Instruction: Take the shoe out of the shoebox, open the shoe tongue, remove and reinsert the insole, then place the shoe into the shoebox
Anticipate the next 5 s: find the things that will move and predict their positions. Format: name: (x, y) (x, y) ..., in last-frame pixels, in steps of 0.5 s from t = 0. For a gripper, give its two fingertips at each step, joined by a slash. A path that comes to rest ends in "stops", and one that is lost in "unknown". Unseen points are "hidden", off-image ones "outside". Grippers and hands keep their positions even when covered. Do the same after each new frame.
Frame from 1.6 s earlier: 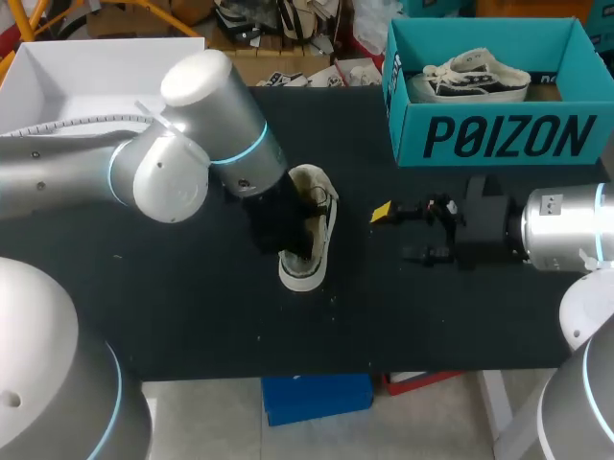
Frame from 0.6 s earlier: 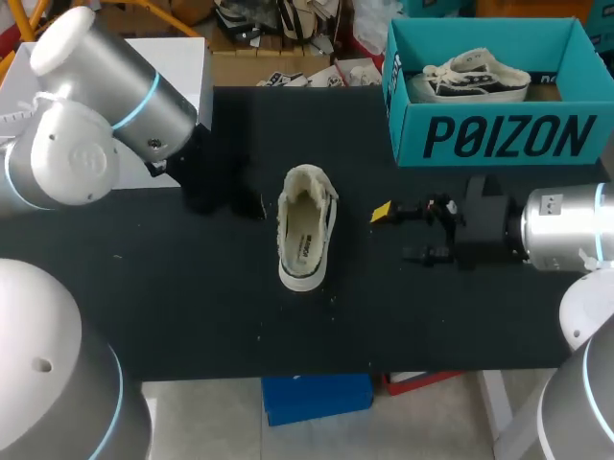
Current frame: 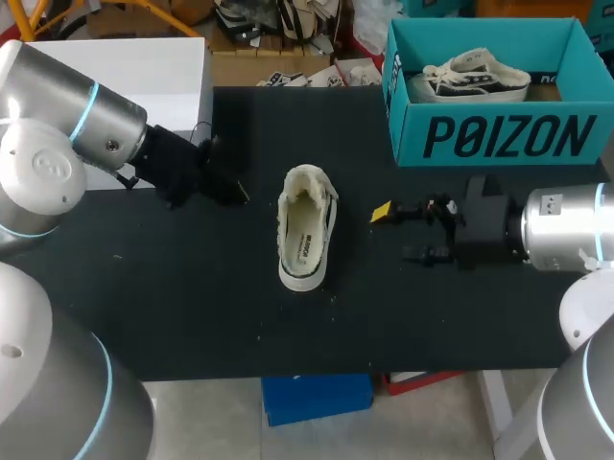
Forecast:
robot's left gripper: (249, 200)/(249, 200) (264, 179)/(264, 179) (301, 175)/(301, 175) (309, 199)/(309, 199) (289, 195)/(289, 195) (253, 200)/(252, 201) (261, 192)/(237, 203) (280, 201)/(258, 205) (286, 208)/(265, 212) (289, 220)/(268, 222) (293, 227)/(276, 229)

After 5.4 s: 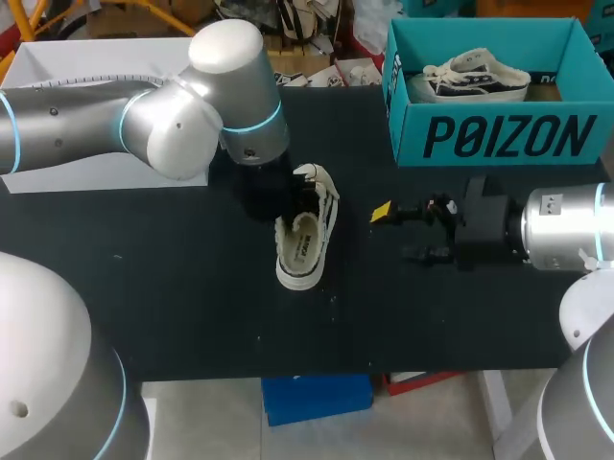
black and cream canvas sneaker: (306, 226) (304, 204) (281, 147) (209, 122) (136, 97) (130, 85) (123, 80) (115, 85) (106, 89) (112, 107) (116, 120)
robot's left gripper: (289, 226)/(287, 226) (289, 203)/(287, 203) (266, 150)/(264, 151) (173, 111)/(171, 112) (118, 109)/(117, 111) (118, 108)/(117, 110) (104, 79)/(104, 82) (106, 79)/(105, 81) (107, 100)/(106, 102) (113, 122)/(113, 124) (117, 132)/(117, 134)

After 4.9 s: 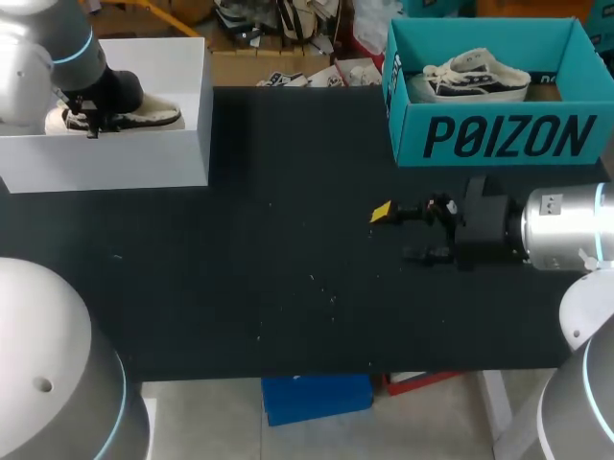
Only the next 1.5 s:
black and cream canvas sneaker: (115, 117) (120, 130) stops
robot's left gripper: (117, 131)/(117, 133) (118, 127)/(116, 140) (112, 103)/(110, 119) (112, 82)/(110, 105)

